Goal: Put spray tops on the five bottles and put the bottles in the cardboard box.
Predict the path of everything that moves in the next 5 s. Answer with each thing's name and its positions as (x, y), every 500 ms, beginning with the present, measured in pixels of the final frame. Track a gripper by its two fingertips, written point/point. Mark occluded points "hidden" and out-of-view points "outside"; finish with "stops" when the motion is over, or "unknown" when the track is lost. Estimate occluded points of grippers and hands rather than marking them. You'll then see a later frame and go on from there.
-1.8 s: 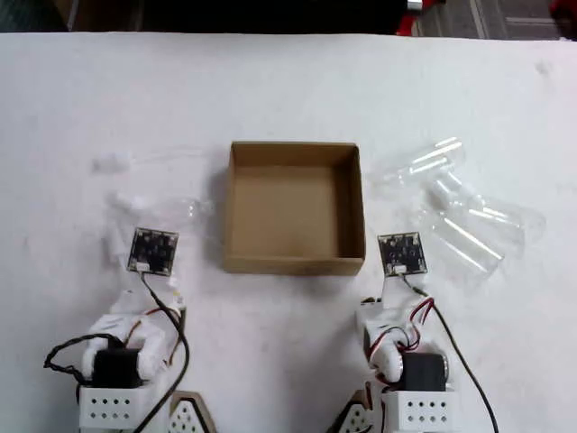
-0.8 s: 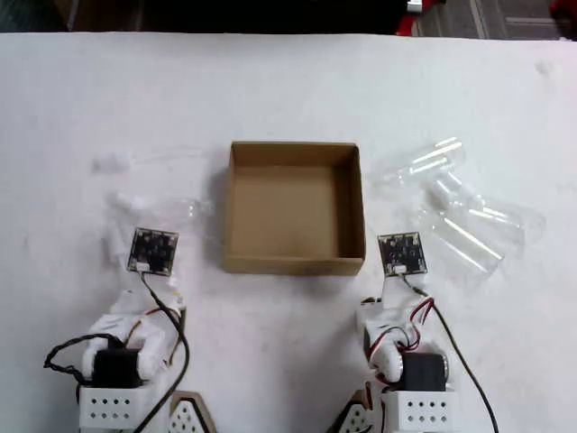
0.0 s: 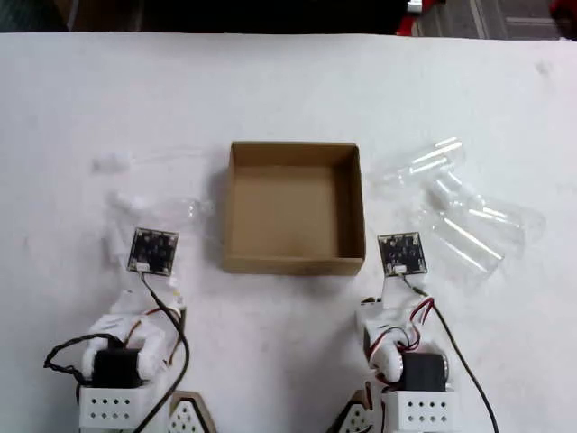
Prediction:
left gripper: (157, 267)/(166, 269) (157, 267)/(166, 269) (130, 247)/(138, 248) (109, 223)/(117, 223) (112, 215)/(120, 216) (117, 209)/(125, 210) (132, 208)/(143, 212) (145, 202)/(158, 208) (135, 219)/(157, 228) (131, 229)/(157, 240) (140, 235)/(161, 244)
right gripper: (385, 269)/(394, 268) (385, 269)/(394, 268) (382, 253)/(391, 252) (373, 222)/(381, 222) (360, 202)/(368, 201) (349, 186)/(358, 185) stops

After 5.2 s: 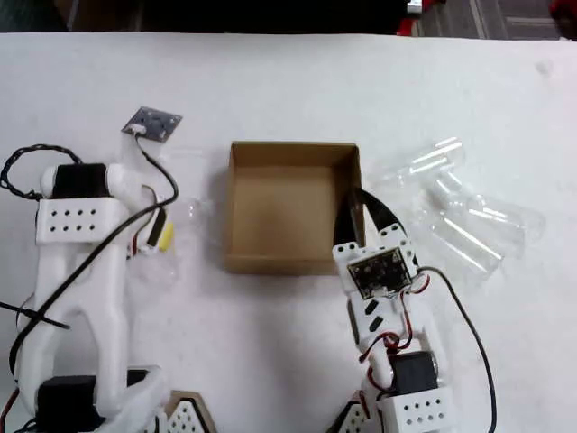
clear plastic bottle: (153, 254) (153, 254) (153, 254) (153, 254) (153, 254) (151, 249) (158, 231) (215, 181) (259, 164) (253, 152) (249, 149)
open cardboard box: (295, 208) (295, 208) (295, 208) (295, 208) (295, 208) (295, 208) (295, 208) (295, 208) (295, 208) (290, 202) (288, 199)
left gripper: (144, 237)/(162, 246) (140, 234)/(167, 245) (136, 231)/(165, 241) (135, 235)/(163, 245) (138, 235)/(165, 245) (139, 229)/(160, 237) (151, 208)/(168, 215) (220, 145)/(236, 156) (253, 145)/(268, 156) (245, 139)/(260, 149) (241, 137)/(256, 147)
right gripper: (350, 189)/(359, 188) (350, 189)/(359, 188) (350, 189)/(359, 188) (350, 189)/(359, 188) (350, 189)/(359, 188) (350, 189)/(359, 188) (353, 189)/(362, 187) (371, 186)/(380, 184) (389, 183)/(396, 182) (386, 181)/(394, 181) (384, 180)/(391, 180)

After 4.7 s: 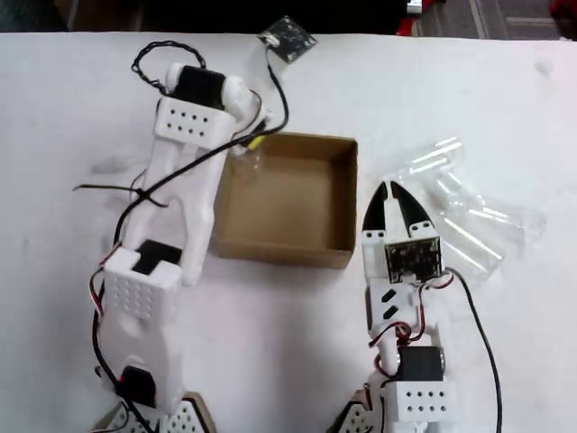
left gripper: (239, 135)/(254, 145) (242, 138)/(257, 149) (236, 127)/(260, 140) (207, 107)/(233, 121) (164, 137)/(187, 155) (157, 184)/(175, 207) (176, 198)/(190, 221) (186, 194)/(199, 219) (193, 194)/(204, 218) (197, 197)/(207, 222) (200, 200)/(209, 222)

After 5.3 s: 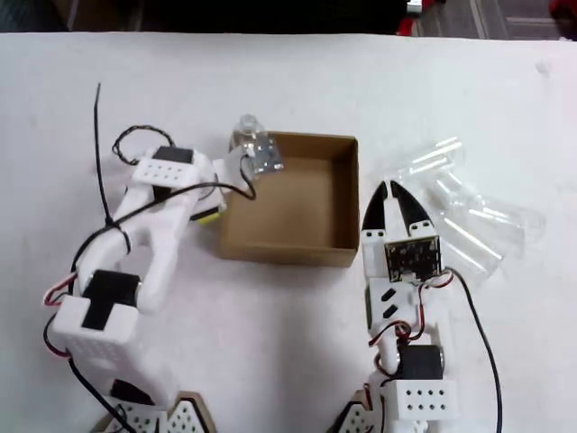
clear plastic bottle: (179, 214) hidden hidden (236, 217) (239, 207) (245, 201) (244, 204) (241, 207) (241, 214) (241, 220) (241, 225)
left gripper: (201, 201)/(209, 219) (202, 198)/(211, 215) (224, 172)/(240, 186) (245, 169)/(266, 182) (237, 163)/(260, 171) (235, 158)/(257, 162) (238, 162)/(259, 166) (234, 167)/(254, 170) (235, 170)/(266, 177) (236, 172)/(277, 183) (236, 174)/(284, 187)

